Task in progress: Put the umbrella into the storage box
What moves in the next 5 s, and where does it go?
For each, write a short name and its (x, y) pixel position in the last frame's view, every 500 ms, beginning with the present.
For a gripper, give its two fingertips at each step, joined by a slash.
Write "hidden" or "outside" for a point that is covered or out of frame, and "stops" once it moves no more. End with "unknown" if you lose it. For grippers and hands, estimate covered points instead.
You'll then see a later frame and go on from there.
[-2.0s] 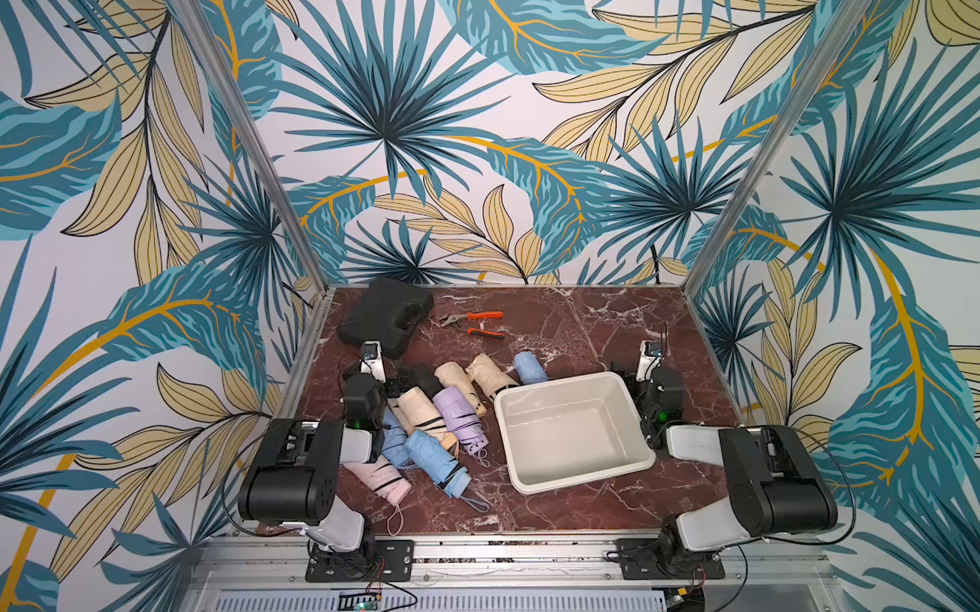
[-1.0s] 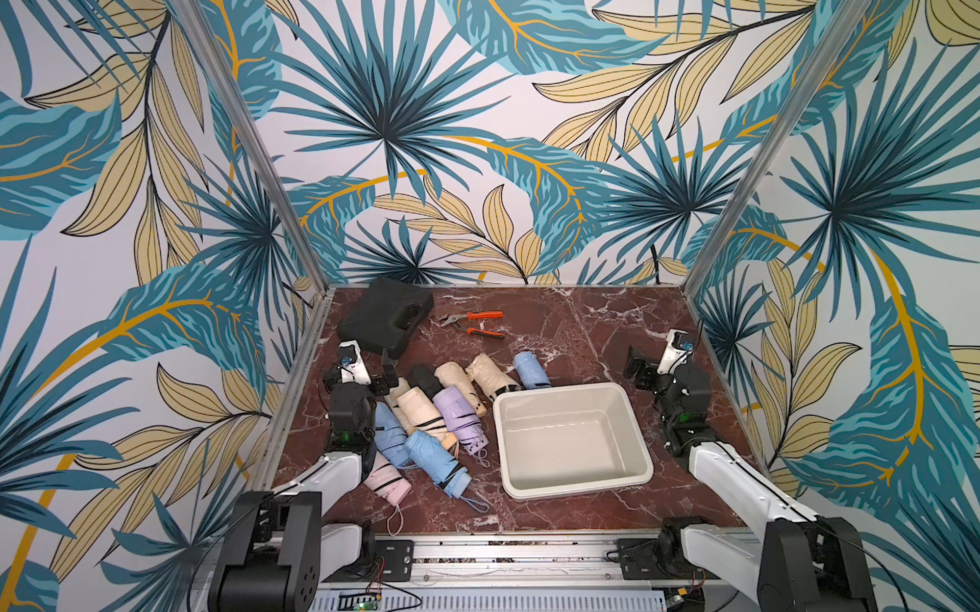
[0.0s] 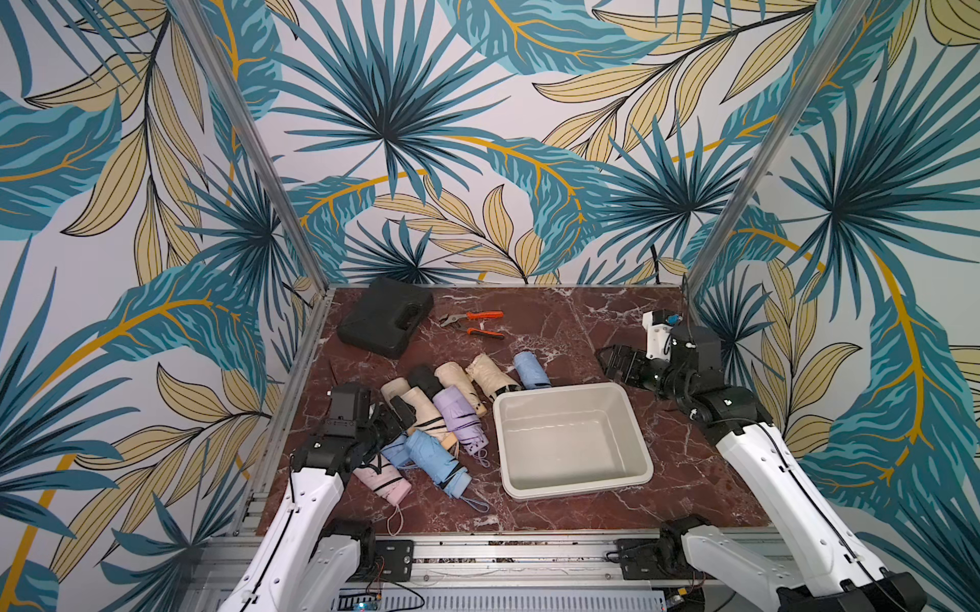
light blue folded umbrella: (438, 464) (438, 464) (438, 464) (438, 464) (436, 464) (427, 435) (428, 395) (430, 391) (434, 396) (470, 400) (496, 429)
robot's left gripper: (383, 437)/(414, 409) (408, 467)/(435, 435) (419, 462)/(444, 432) (421, 461)/(440, 440) (421, 459)/(434, 446) (407, 428)/(419, 414) (411, 386)/(418, 372) (414, 392)/(417, 376) (404, 403)/(410, 366) (322, 360)/(380, 364) (449, 384)/(463, 438)
robot's right gripper: (597, 352)/(630, 361) (567, 358)/(603, 360) (549, 358)/(586, 358) (544, 354)/(581, 354) (539, 358)/(576, 355) (491, 400)/(518, 376) (448, 420)/(469, 383) (437, 406)/(447, 388) (438, 406)/(445, 395) (488, 403)/(495, 388) (523, 442)/(523, 423)

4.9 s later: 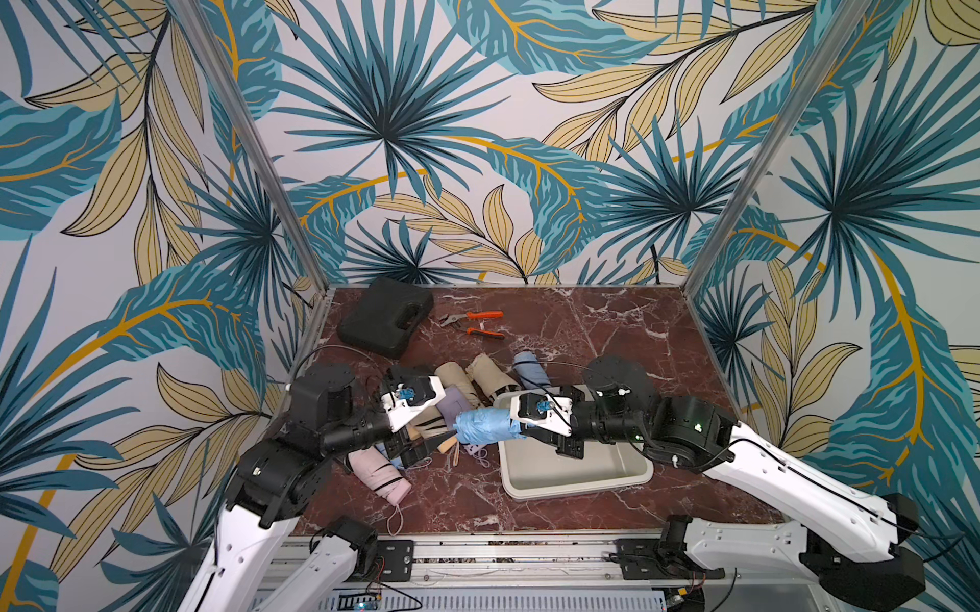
light blue folded umbrella: (496, 425) (498, 438) (478, 431) (479, 421) (476, 369) (472, 319) (475, 315) (475, 315) (486, 331) (537, 395) (529, 442)
robot's left gripper: (434, 378)/(455, 431) (466, 396)/(472, 451) (461, 405)/(468, 451) (461, 423)/(463, 434) (463, 396)/(467, 406) (460, 338)/(467, 345) (463, 336)/(470, 343) (462, 338)/(470, 344) (438, 337)/(473, 371) (457, 388)/(476, 394) (478, 438)/(496, 436)
robot's right gripper: (518, 430)/(519, 412) (523, 443)/(521, 424) (502, 434)/(501, 416) (496, 429)/(496, 407) (520, 417)/(535, 375) (479, 361)/(508, 345) (455, 317)/(488, 312) (454, 307)/(477, 308) (470, 318)/(488, 318) (525, 381)/(544, 376) (515, 435)/(533, 432)

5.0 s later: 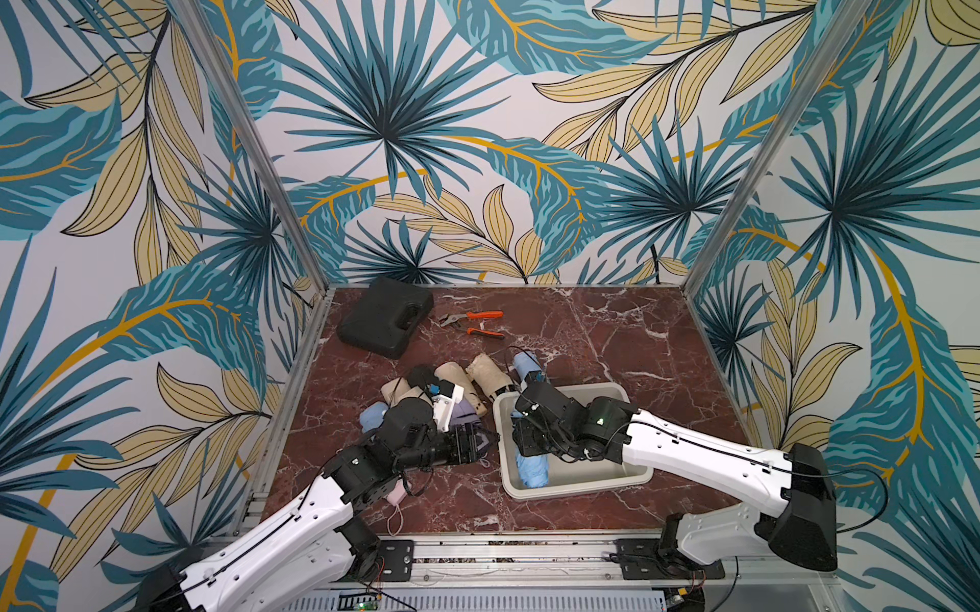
beige folded umbrella: (427, 418) (427, 418) (427, 418) (427, 418) (427, 418) (427, 418) (425, 417) (418, 411) (425, 377) (434, 363) (440, 363)
robot's left gripper: (481, 439)/(498, 437) (500, 440)/(509, 438) (493, 430)/(505, 428) (427, 425)/(451, 408) (382, 415)/(419, 393) (396, 406)/(431, 389) (403, 403)/(424, 391) (395, 395)/(411, 386) (384, 360)/(398, 348) (402, 347)/(412, 335) (397, 354)/(408, 332)
robot's right gripper: (514, 436)/(532, 433) (512, 451)/(530, 449) (513, 429)/(543, 423) (513, 395)/(548, 385) (486, 387)/(520, 376) (486, 384)/(520, 375) (491, 384)/(525, 375) (492, 384)/(526, 375) (464, 387)/(496, 375) (441, 377)/(464, 369) (438, 367)/(444, 365)

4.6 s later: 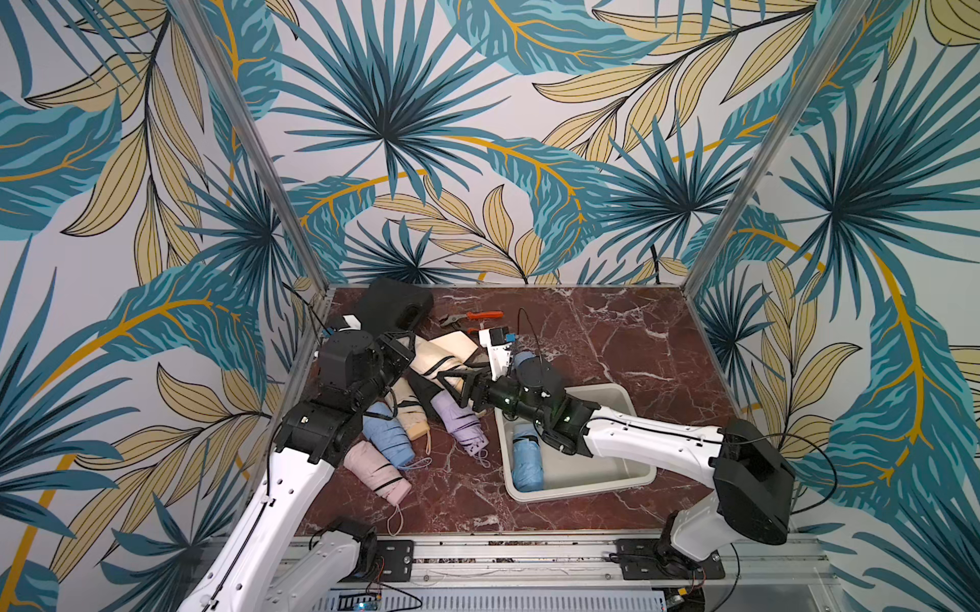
beige folded umbrella: (436, 363) (441, 363) (461, 378) (502, 414) (495, 416) (493, 400) (502, 378) (498, 335) (496, 327) (497, 331) (527, 356)
robot's left gripper: (402, 347)/(412, 334) (396, 357)/(410, 328) (365, 337)/(409, 333) (453, 380)/(469, 425) (480, 398)/(482, 440) (487, 411)/(486, 426) (494, 386)/(495, 398) (499, 344)/(500, 354) (499, 345)/(498, 355) (494, 344)/(494, 357) (475, 363)/(485, 384)
robot's right gripper: (439, 374)/(458, 367) (438, 368)/(445, 365) (483, 372)/(490, 364) (524, 420)/(526, 405) (510, 419)/(510, 403) (507, 413)/(506, 396) (532, 394)/(546, 352) (514, 368)/(541, 343) (488, 325)/(505, 310) (479, 319)/(485, 311) (525, 345)/(535, 339)

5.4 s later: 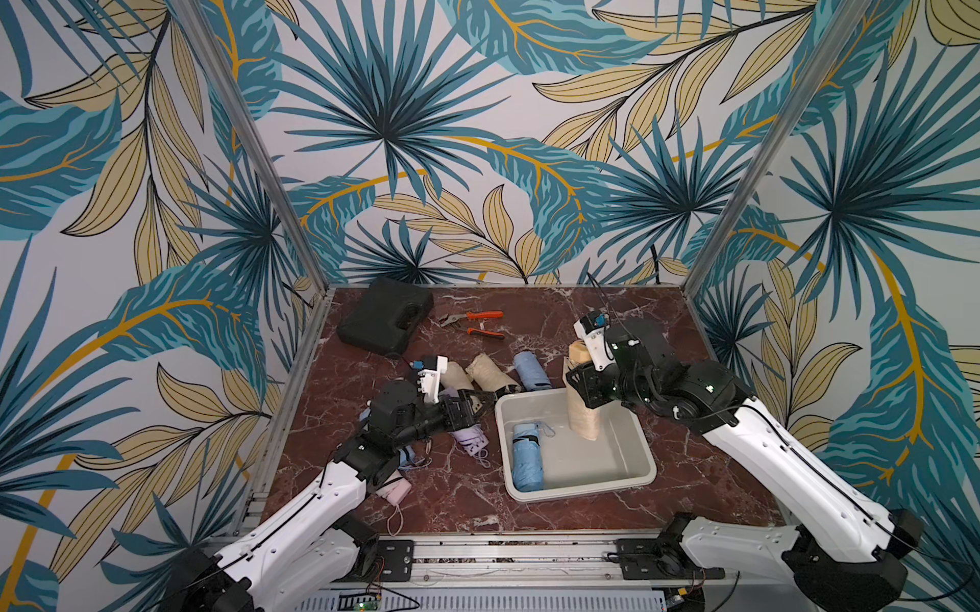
beige folded umbrella: (583, 392) (576, 431) (561, 446) (561, 453) stops
lavender folded umbrella: (459, 418) (459, 418) (459, 418) (459, 418) (459, 418) (459, 418) (460, 419) (460, 421) (457, 424) (453, 416) (447, 389)
robot's left gripper: (472, 400)/(494, 395) (491, 428)/(511, 424) (498, 424)/(516, 420) (481, 414)/(509, 406) (423, 420)/(456, 398) (433, 418)/(467, 401) (438, 409)/(469, 397) (443, 407)/(463, 399) (446, 407)/(460, 402) (440, 403)/(452, 397) (422, 377)/(434, 370)
robot's right gripper: (568, 376)/(580, 372) (561, 423)/(572, 419) (546, 442)/(556, 439) (552, 419)/(577, 413) (552, 389)/(579, 383) (542, 375)/(570, 371) (540, 377)/(567, 372) (540, 376)/(567, 371) (541, 375)/(568, 370) (541, 370)/(567, 365) (527, 368)/(552, 366)

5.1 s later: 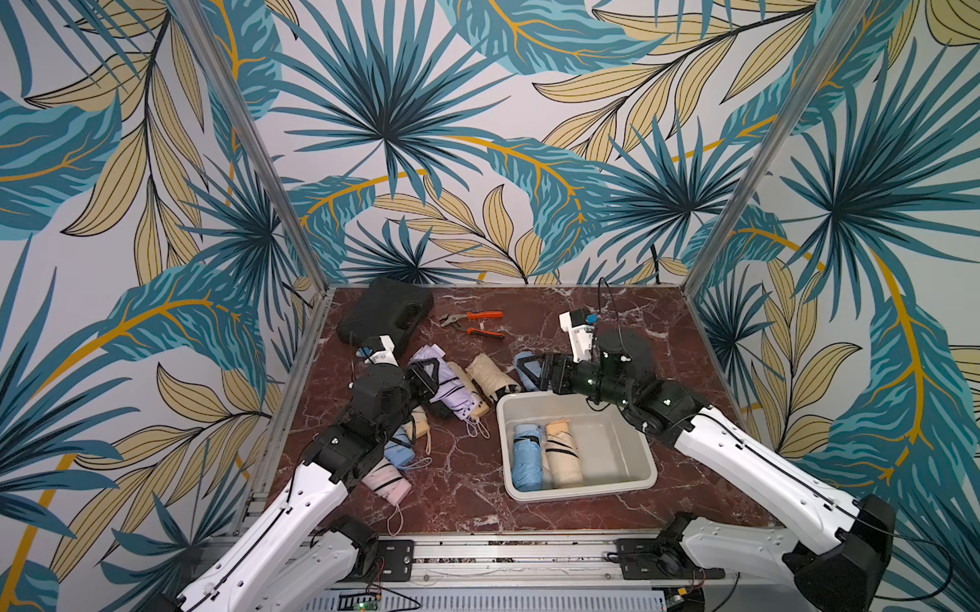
lavender folded umbrella: (446, 384) (461, 344) (465, 334) (467, 333) (491, 348) (505, 396) (504, 429) (503, 425) (505, 401) (510, 341) (511, 337)
robot's left gripper: (425, 368)/(435, 361) (443, 333)/(449, 326) (449, 323)/(451, 315) (448, 330)/(451, 315) (413, 354)/(436, 341) (441, 362)/(470, 407) (480, 400)/(485, 448) (495, 423)/(494, 439) (501, 416)/(500, 426) (505, 351)/(510, 359) (504, 342)/(512, 350)
robot's right gripper: (519, 363)/(541, 363) (488, 358)/(505, 363) (484, 348)/(492, 350) (480, 343)/(484, 343) (496, 353)/(505, 350) (524, 411)/(528, 397) (527, 437)/(526, 422) (521, 431)/(520, 416) (521, 416)/(530, 378) (536, 379)/(565, 363) (504, 337)/(534, 331)

